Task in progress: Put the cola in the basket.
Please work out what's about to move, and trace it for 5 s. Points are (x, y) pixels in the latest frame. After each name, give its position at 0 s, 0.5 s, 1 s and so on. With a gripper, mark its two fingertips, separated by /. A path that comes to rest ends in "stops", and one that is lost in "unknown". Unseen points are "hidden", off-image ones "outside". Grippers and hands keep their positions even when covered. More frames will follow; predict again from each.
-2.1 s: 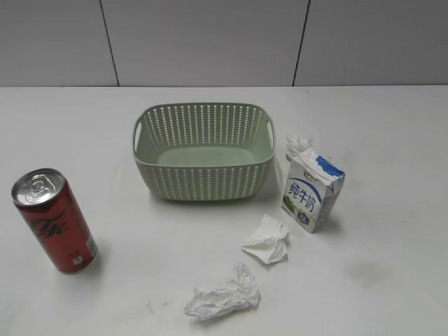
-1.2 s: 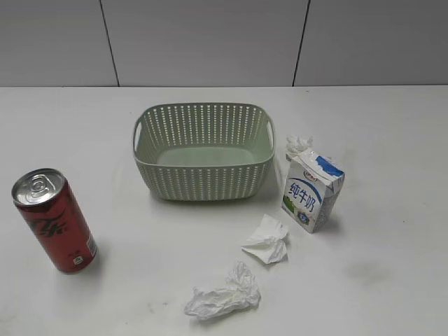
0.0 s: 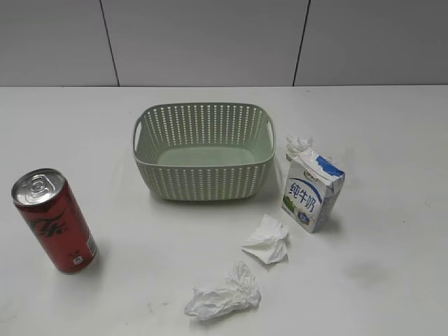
red cola can: (56, 220) (56, 220) (56, 220) (56, 220) (56, 220) (56, 220) (56, 220) (56, 220) (57, 189) (57, 156) (81, 132)
robot's left gripper: outside outside outside (10, 153)/(49, 176) (29, 171)/(66, 195) (18, 163)/(55, 187) (30, 187)/(65, 211) (33, 199)/(66, 222) (34, 203)/(63, 222) (36, 186)/(64, 205) (30, 57)/(62, 77)

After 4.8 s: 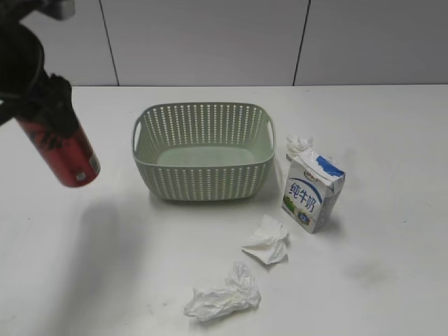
red cola can: (57, 136) (116, 127) (174, 118) (196, 122) (208, 132) stops
robot's left gripper: (35, 109)/(66, 128) (63, 30)/(95, 48) (172, 71)/(198, 90) (204, 110)/(228, 125) (202, 116)/(226, 132) (191, 87)/(221, 105) (102, 47)/(135, 56) outside/(19, 115) outside outside outside

